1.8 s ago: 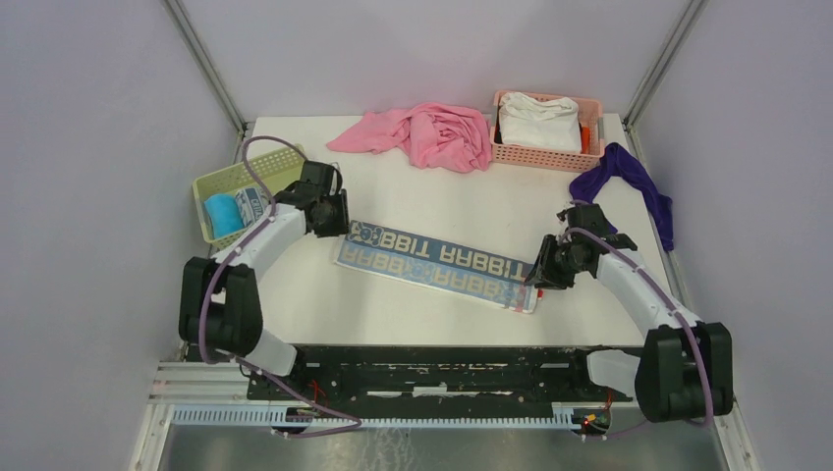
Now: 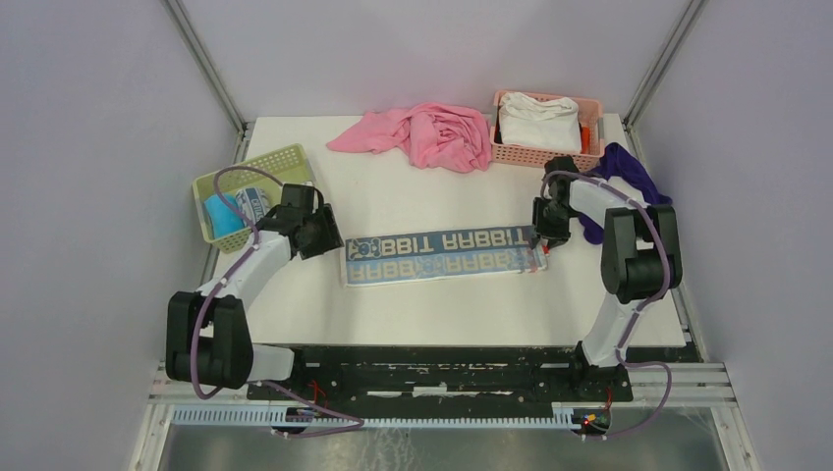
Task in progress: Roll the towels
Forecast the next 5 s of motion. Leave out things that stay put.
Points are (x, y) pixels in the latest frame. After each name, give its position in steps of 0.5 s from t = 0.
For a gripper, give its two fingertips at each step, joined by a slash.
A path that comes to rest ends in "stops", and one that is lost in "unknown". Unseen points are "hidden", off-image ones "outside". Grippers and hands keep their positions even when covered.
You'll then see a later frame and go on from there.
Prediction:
blue and orange lettered towel: (444, 255) (470, 255) (475, 251) (459, 250) (454, 251) (452, 253) (450, 253) (448, 252) (449, 251) (454, 250) (457, 250)
robot's left gripper: (322, 250)/(341, 244) (337, 255)/(355, 247) (378, 253)/(393, 245) (395, 255)/(400, 252) (398, 256)/(401, 255) (399, 257)/(402, 255) (393, 257)/(399, 254) (381, 257)/(393, 251) (393, 249)/(407, 244) (406, 251)/(418, 246) (415, 238)/(426, 233)
robot's right gripper: (533, 246)/(545, 248) (566, 244)/(566, 244) (541, 220)/(541, 220) (466, 224)/(466, 224) (426, 236)/(426, 236) (416, 245)/(416, 245) (413, 252)/(425, 250) (468, 237)/(482, 239) (467, 235)/(479, 238) (487, 251)/(493, 257) (488, 215)/(492, 222)

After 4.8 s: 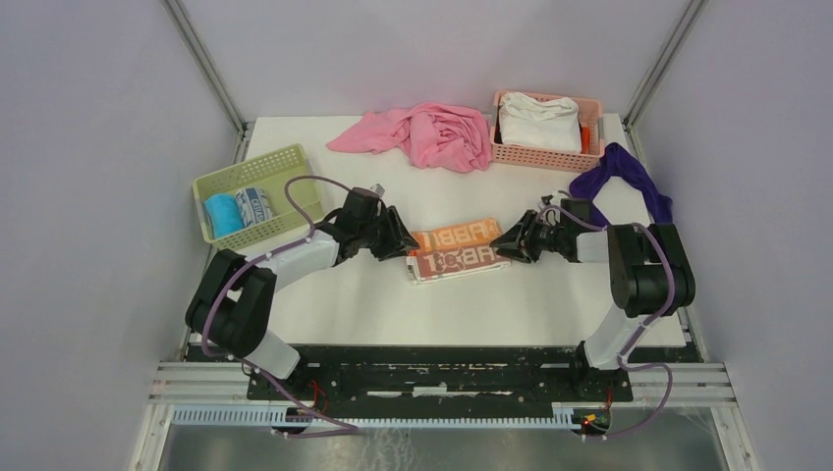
blue and orange lettered towel: (457, 250) (457, 251) (455, 252) (450, 248) (446, 237) (440, 228) (435, 223) (424, 230) (417, 235) stops
robot's left gripper: (407, 251)/(419, 246) (423, 238)/(431, 234) (409, 250)/(414, 247) (406, 250)/(411, 246) (406, 239)/(413, 234) (388, 203)/(406, 195) (379, 246)/(396, 237) (396, 214)/(408, 208) (383, 206)/(401, 200) (400, 261)/(410, 259) (399, 264)/(409, 262)
robot's right gripper: (491, 243)/(496, 250) (477, 205)/(481, 211) (487, 222)/(491, 228) (469, 254)/(474, 258) (483, 267)/(486, 272) (477, 201)/(488, 205) (467, 203)/(481, 206) (440, 263)/(453, 265) (438, 268)/(451, 264) (425, 261)/(430, 259) (434, 277)/(440, 274)

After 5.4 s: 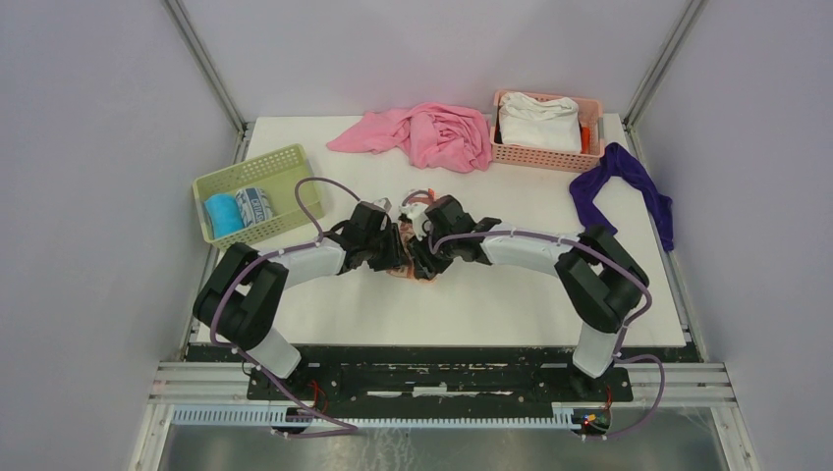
blue and orange lettered towel: (416, 237) (430, 243) (433, 246) (432, 246) (427, 247) (427, 248) (427, 250) (418, 253) stops
robot's left gripper: (399, 264)/(409, 262) (394, 261)/(403, 259) (390, 261)/(399, 257) (392, 261)/(401, 257) (373, 267)/(388, 254) (378, 286)/(391, 270) (393, 279)/(396, 274) (386, 280)/(387, 279) (364, 277)/(376, 262) (374, 289)/(385, 276) (367, 288)/(379, 274)
robot's right gripper: (415, 276)/(423, 268) (413, 290)/(419, 277) (404, 285)/(413, 270) (402, 293)/(411, 280) (411, 287)/(411, 287) (410, 288)/(410, 288) (411, 291)/(411, 291) (412, 290)/(412, 290) (419, 289)/(419, 289) stops

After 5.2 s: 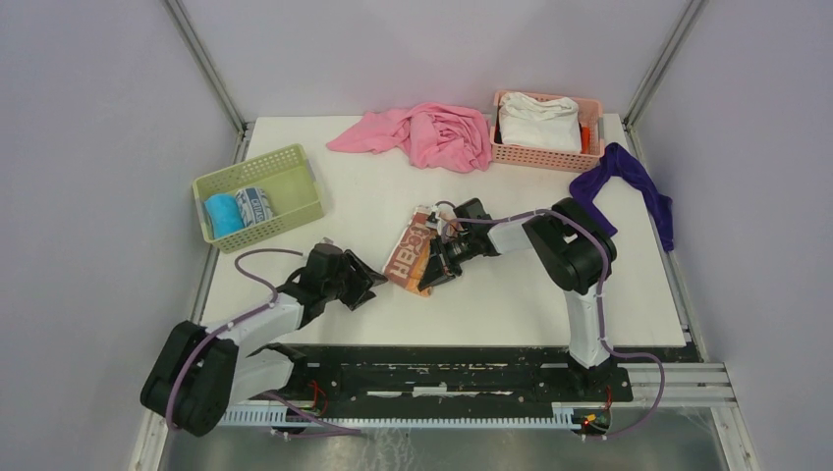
blue and orange lettered towel: (418, 251) (419, 251) (422, 250) (425, 247) (426, 246) (425, 245) (417, 259) (410, 269) (412, 266) (417, 261) (418, 257)
robot's left gripper: (374, 292)/(385, 278) (384, 283)/(393, 271) (386, 277)/(394, 267) (387, 276)/(394, 266) (387, 276)/(394, 266) (387, 275)/(395, 264) (365, 284)/(380, 265) (366, 293)/(381, 274) (376, 286)/(388, 270) (383, 280)/(392, 267) (384, 279)/(393, 265)

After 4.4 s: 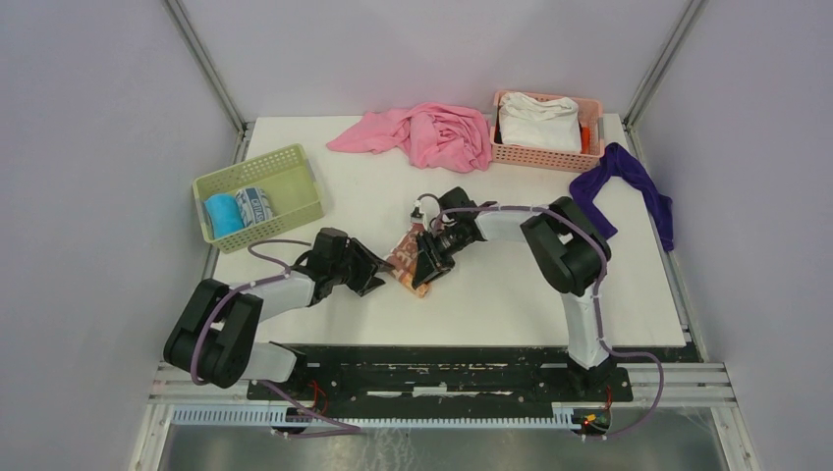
robot's right gripper: (413, 285)/(417, 285) (408, 289)/(419, 273) (408, 296)/(415, 281) (414, 288)/(420, 274) (417, 275)/(417, 275) (404, 284)/(404, 284) (409, 283)/(409, 283) (411, 278)/(413, 279) (409, 280)/(418, 267) (411, 287)/(417, 272) (409, 285)/(409, 285)

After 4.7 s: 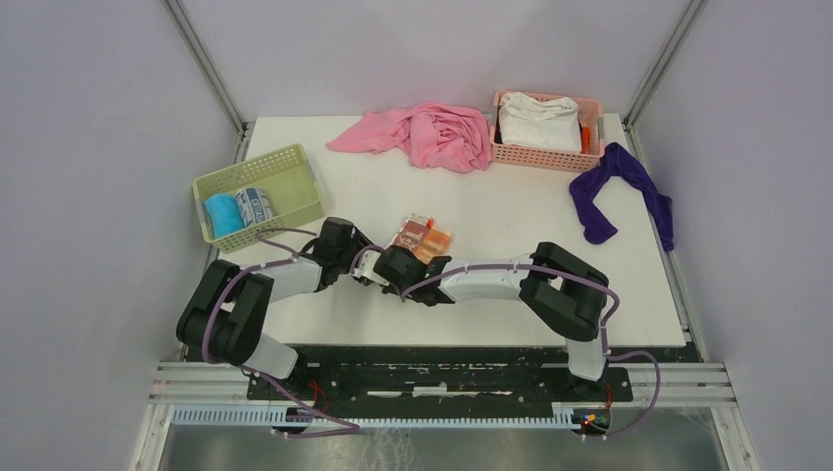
blue and orange lettered towel: (413, 251) (407, 256) (402, 262) (397, 267) stops
robot's left gripper: (386, 272)/(394, 261) (363, 283)/(378, 263) (365, 289)/(379, 271) (371, 288)/(379, 275) (371, 287)/(376, 275) (371, 286)/(376, 275) (361, 288)/(370, 266) (366, 283)/(374, 263) (372, 280)/(376, 270) stops
robot's right gripper: (411, 283)/(413, 279) (403, 289)/(403, 289) (405, 293)/(405, 293) (402, 288)/(404, 288) (407, 273)/(416, 262) (402, 293)/(409, 277) (396, 291)/(396, 291) (398, 299)/(398, 299) (405, 293)/(409, 290) (398, 296)/(408, 274) (397, 306)/(405, 283)

